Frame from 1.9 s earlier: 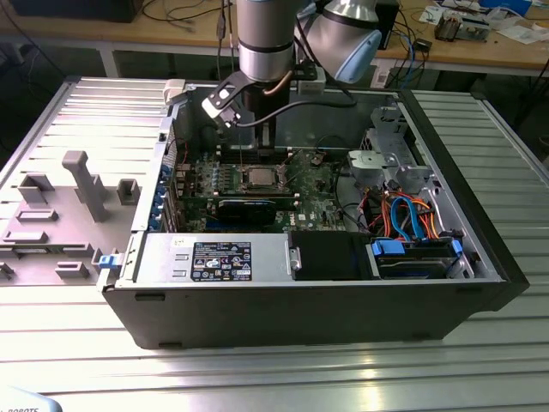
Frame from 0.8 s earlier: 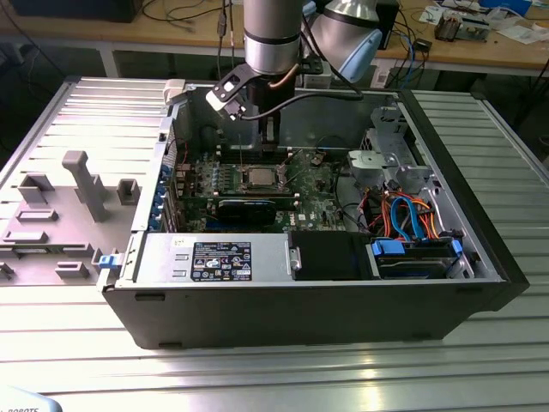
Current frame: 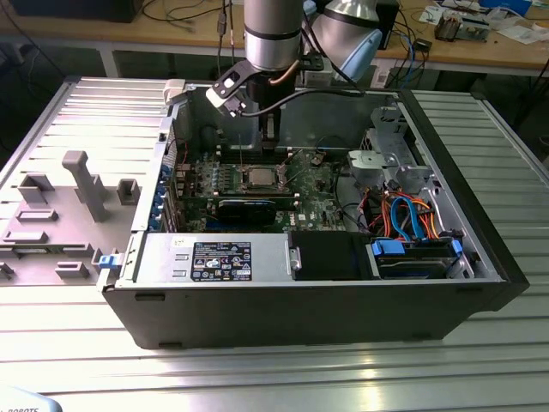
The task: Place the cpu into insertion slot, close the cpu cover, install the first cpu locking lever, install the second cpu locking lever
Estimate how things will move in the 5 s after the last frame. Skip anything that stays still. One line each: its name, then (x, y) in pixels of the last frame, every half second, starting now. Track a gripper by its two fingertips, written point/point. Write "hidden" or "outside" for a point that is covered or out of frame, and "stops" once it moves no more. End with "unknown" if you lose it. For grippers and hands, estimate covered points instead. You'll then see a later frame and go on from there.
gripper: (268, 155)/(268, 155) (268, 152)/(268, 152) (268, 151)/(268, 151) (270, 151)/(270, 151) (273, 151)/(273, 151) (276, 151)/(276, 151) stops

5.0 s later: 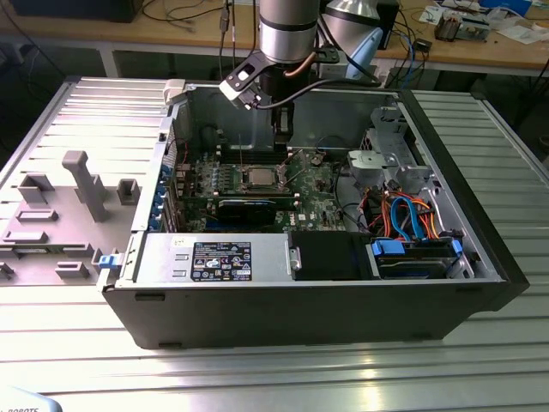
gripper: (279, 151)/(279, 151) (280, 151)/(280, 151) (282, 151)/(282, 151) (283, 151)/(283, 151) (288, 151)/(288, 151) (292, 152)/(292, 151) (295, 152)/(295, 152) (298, 152)/(298, 152) (301, 152)/(301, 152) (306, 153)/(306, 152) (309, 153)/(309, 153)

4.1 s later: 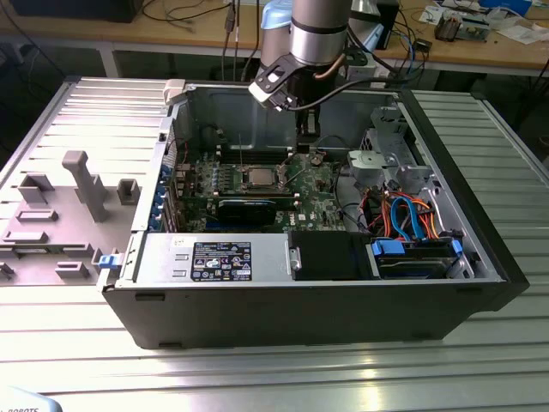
gripper: (302, 152)/(302, 152) (307, 153)/(307, 153) (309, 153)/(309, 153) (309, 154)/(309, 153) (314, 155)/(314, 154) (314, 160)/(314, 160) (313, 163)/(313, 163) stops

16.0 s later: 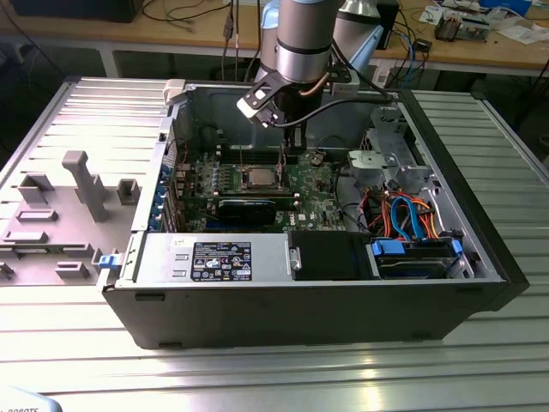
metal cpu cover: (281, 163) (280, 163) (271, 170) (262, 176) stops
gripper: (290, 163)/(290, 162) (289, 163)/(289, 162) (289, 163)/(289, 162) (288, 163)/(288, 163) (287, 163)/(287, 163) (284, 163)/(284, 163) (280, 165)/(280, 165) (277, 166)/(277, 166) (274, 167)/(274, 167) (267, 170)/(267, 170) (258, 171)/(258, 171)

